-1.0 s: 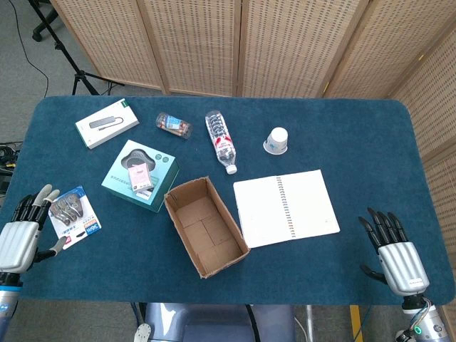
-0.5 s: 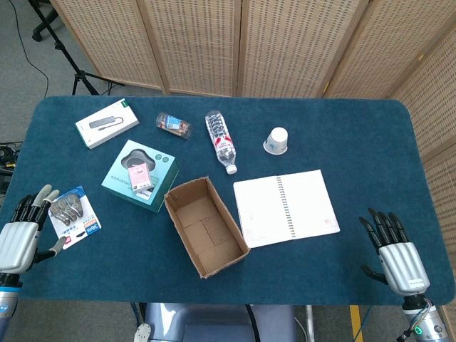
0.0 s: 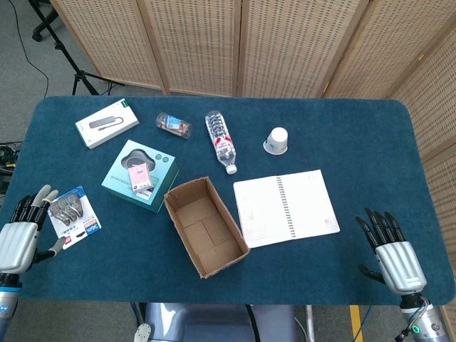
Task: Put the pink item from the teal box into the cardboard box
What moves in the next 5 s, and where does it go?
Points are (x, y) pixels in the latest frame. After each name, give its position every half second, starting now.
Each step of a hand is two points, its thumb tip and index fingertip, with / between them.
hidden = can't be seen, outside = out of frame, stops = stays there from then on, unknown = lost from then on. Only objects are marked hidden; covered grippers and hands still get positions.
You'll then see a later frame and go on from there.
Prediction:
left robot hand: (64, 238)/(57, 191) (65, 226)/(57, 178) (86, 205)/(84, 157) (115, 195)/(123, 154) (126, 193)/(133, 156) (133, 192)/(140, 157) (139, 195)/(150, 162) (135, 193)/(145, 162) (138, 194)/(151, 163) (135, 194)/(144, 167) (134, 190)/(141, 162)

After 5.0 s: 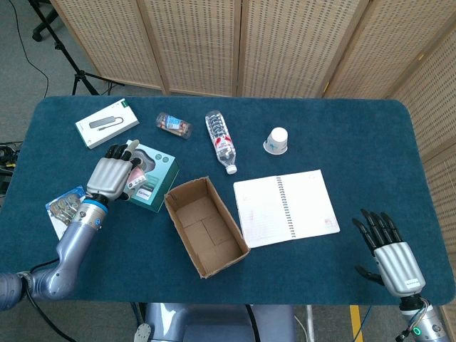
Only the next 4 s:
small pink box: (135, 177) (158, 183) (192, 191) (205, 192) (204, 190) (202, 219) (224, 247) stops
left robot hand: (134, 190)/(141, 162) (155, 200)/(166, 170) (189, 210)/(202, 181) (202, 210)/(215, 182) (200, 208)/(215, 180) (202, 212)/(220, 179) (180, 204)/(195, 166) (115, 200)/(118, 153) (71, 224)/(64, 180)
right robot hand: (356, 266)/(353, 219) (355, 268)/(352, 220) (358, 267)/(357, 219) (365, 269)/(366, 219) (366, 268)/(366, 219) (366, 268)/(366, 219) (366, 267)/(367, 219) (364, 266)/(364, 218) (363, 266)/(363, 217)

